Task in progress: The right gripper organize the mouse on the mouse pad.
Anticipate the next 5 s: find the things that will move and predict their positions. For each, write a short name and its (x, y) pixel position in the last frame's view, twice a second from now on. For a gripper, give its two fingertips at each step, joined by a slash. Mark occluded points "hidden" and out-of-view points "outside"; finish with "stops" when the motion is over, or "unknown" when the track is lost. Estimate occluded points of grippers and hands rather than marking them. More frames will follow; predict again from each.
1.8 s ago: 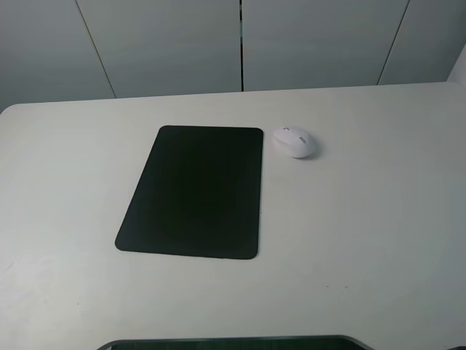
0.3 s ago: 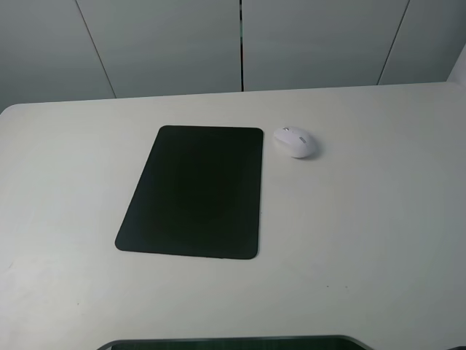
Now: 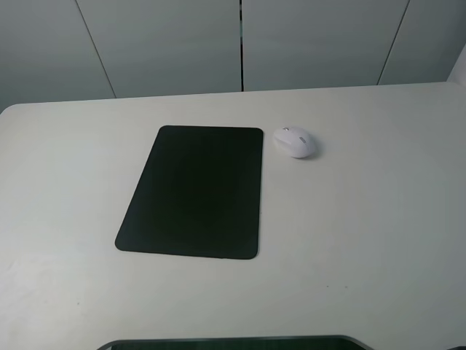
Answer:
black robot gripper: outside outside outside (376, 84)/(440, 68) (341, 105)/(394, 86) (304, 128)/(344, 106) (293, 137)/(328, 112) (293, 142)/(325, 114) (286, 144)/(320, 118) (284, 145)/(317, 120) (284, 149)/(317, 124)

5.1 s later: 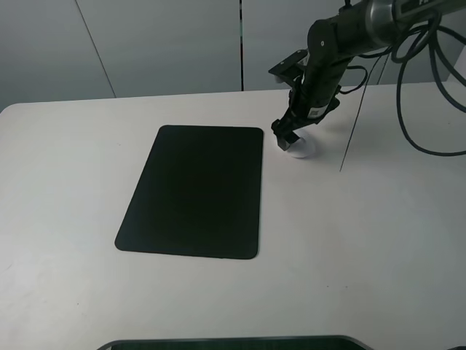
white computer mouse: (294, 142) (294, 142) (297, 139) (297, 139) (297, 136) (296, 123) (271, 114) (241, 120) (213, 141) (201, 161) (201, 168)
black robot gripper: (284, 150)/(317, 125) (285, 154)/(316, 130) (290, 149)/(308, 132) (290, 149)/(308, 132) (289, 147)/(308, 129) (287, 135)/(307, 116) (262, 125)/(282, 107) (231, 132)/(252, 112) (204, 154)/(225, 133) (192, 174)/(212, 153) (192, 181)/(212, 160)

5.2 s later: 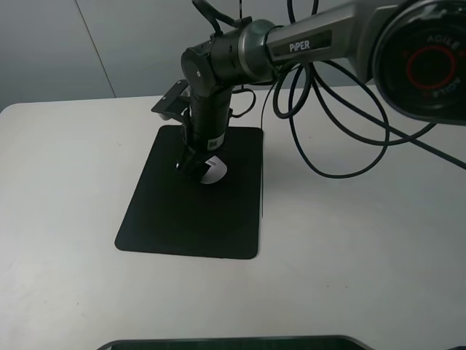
black robot gripper: (194, 181)/(213, 160) (195, 183)/(213, 162) (195, 183)/(213, 162) (189, 186)/(220, 155) (187, 164)/(218, 133) (207, 132)/(240, 96) (265, 96)/(302, 51) outside outside outside outside

